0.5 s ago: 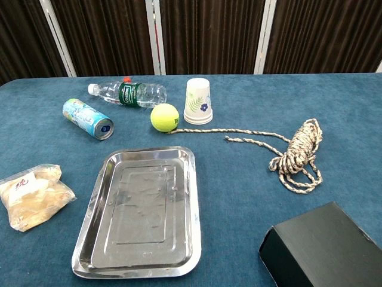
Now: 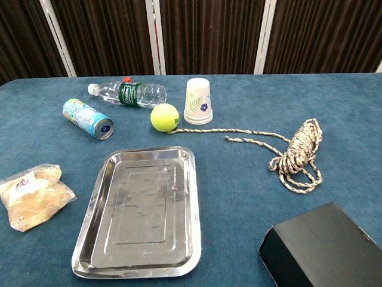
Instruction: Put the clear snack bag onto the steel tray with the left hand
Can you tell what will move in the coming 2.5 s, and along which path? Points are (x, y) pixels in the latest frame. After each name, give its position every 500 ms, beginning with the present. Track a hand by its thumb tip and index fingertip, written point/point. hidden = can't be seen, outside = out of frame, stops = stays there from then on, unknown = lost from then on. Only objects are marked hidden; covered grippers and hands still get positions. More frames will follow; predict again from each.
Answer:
clear snack bag: (35, 197) (35, 197) (41, 198) (32, 171) (72, 141) (143, 199)
left robot hand: outside outside (29, 216)/(57, 168) (35, 183)/(41, 145) (68, 144)/(75, 92) (88, 165)/(115, 88)

